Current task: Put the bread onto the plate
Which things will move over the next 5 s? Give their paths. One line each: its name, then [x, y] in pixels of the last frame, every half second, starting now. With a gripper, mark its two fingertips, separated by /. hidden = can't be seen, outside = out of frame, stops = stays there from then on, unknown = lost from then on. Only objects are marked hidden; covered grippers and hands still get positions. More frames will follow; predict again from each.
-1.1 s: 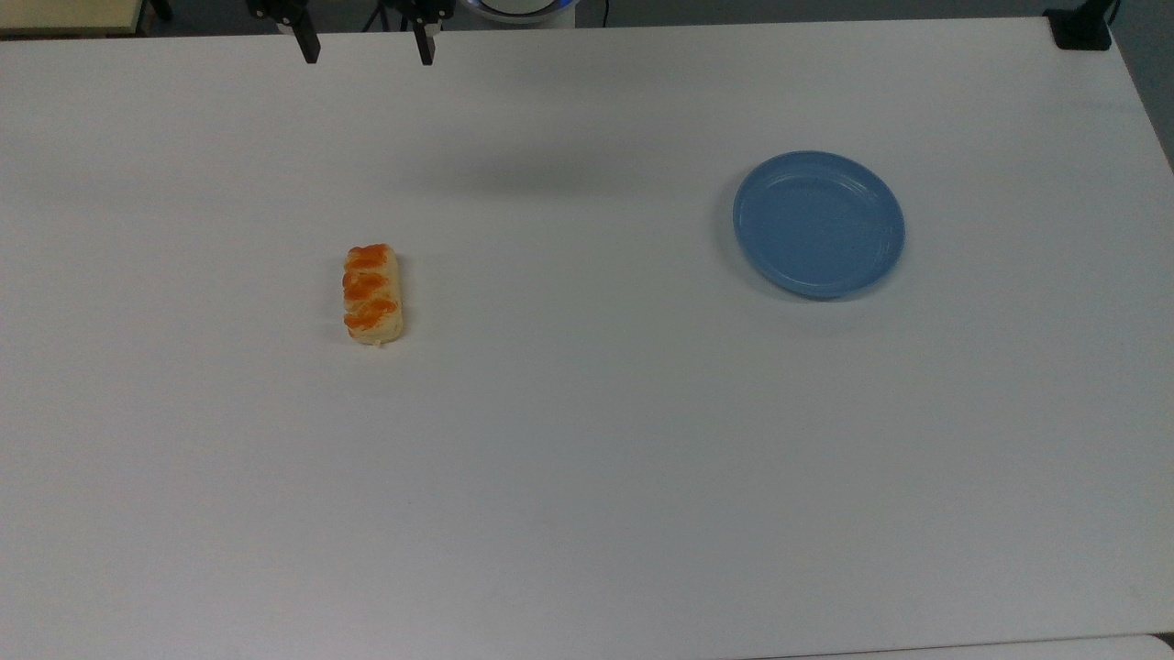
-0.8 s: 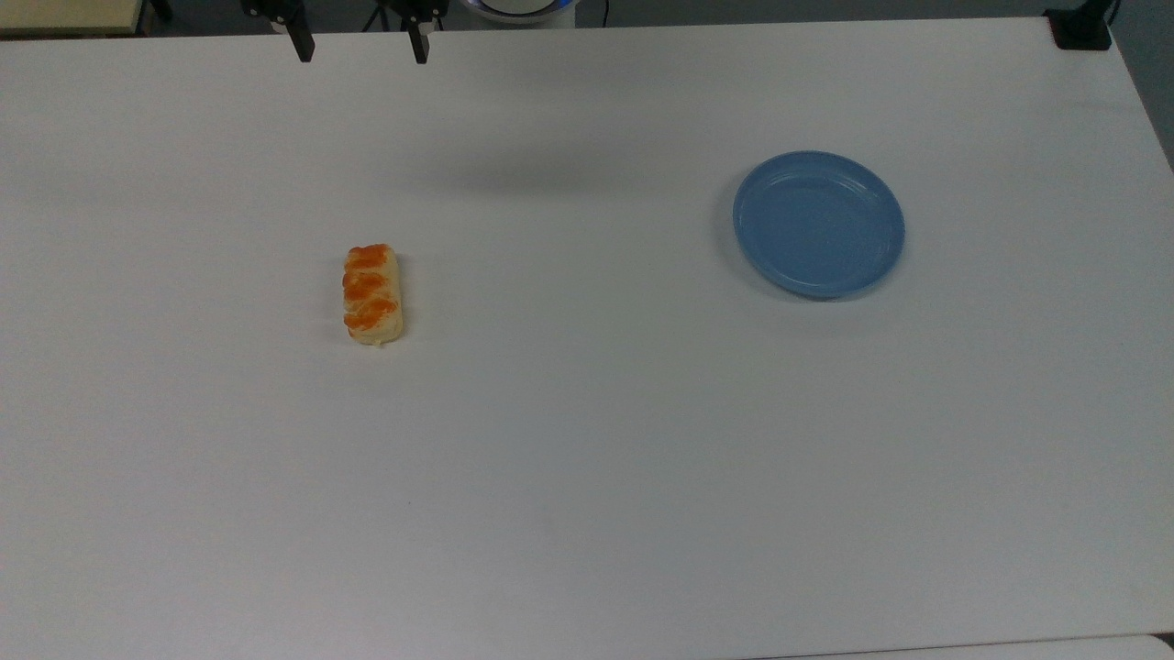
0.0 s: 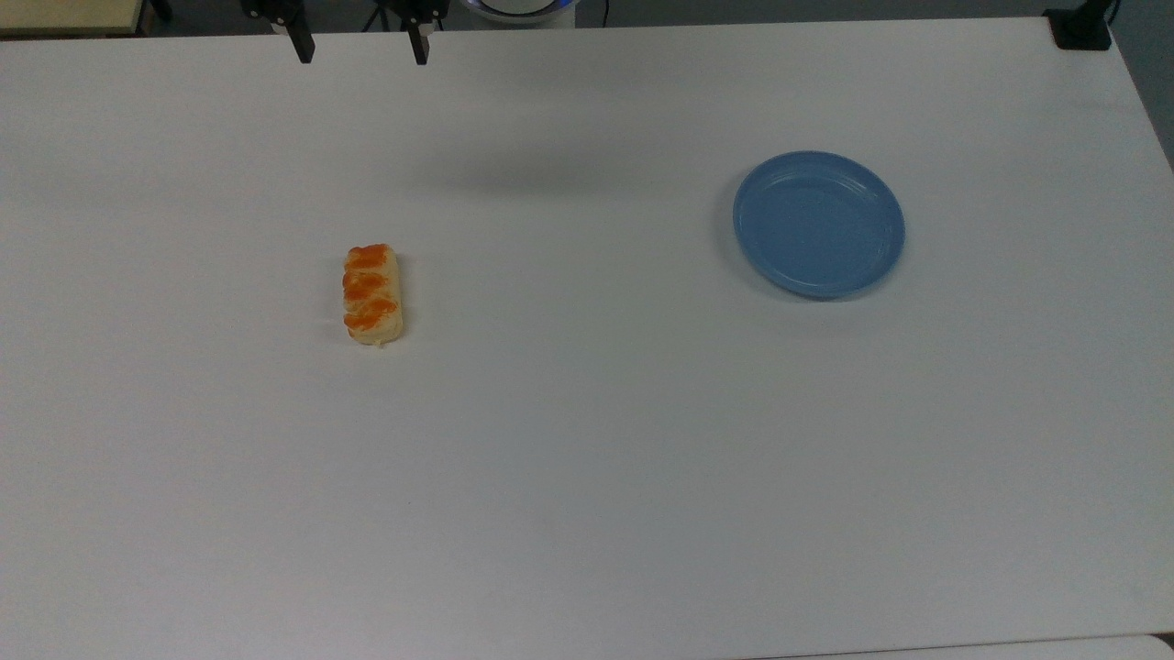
toasted bread roll: [372, 295] [372, 295] [372, 295] [372, 295] [372, 295] [382, 296] [431, 275] [588, 189] [745, 155] [827, 179] [831, 215]
gripper: [317, 56]/[420, 62] [311, 71]/[415, 80] [306, 162]/[405, 168] [293, 230]/[383, 237] [320, 277]/[402, 284] [346, 310]/[414, 317] [415, 300]/[449, 304] [581, 208]/[618, 209] [761, 172]/[798, 174] [843, 220]/[880, 222] [846, 262]/[882, 264]

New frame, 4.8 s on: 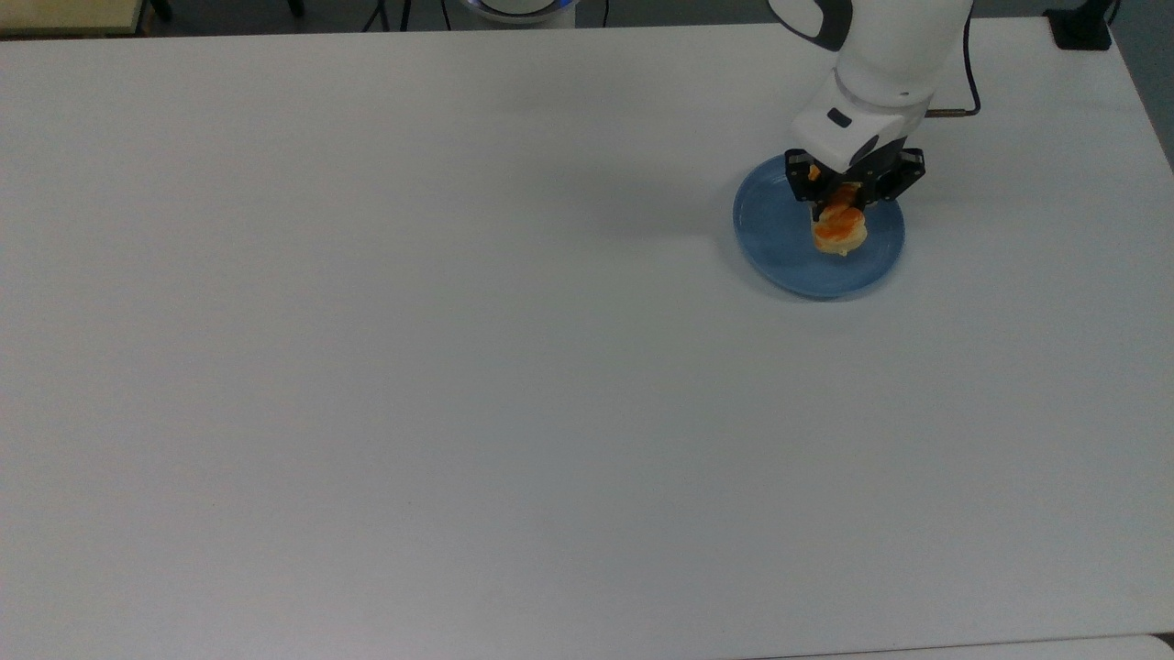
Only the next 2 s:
toasted bread roll: [835, 207] [824, 231] stops
gripper: [847, 249]/[883, 252] [826, 267]/[892, 272] [804, 236]/[889, 248] [685, 123]/[777, 154] outside/[526, 22]

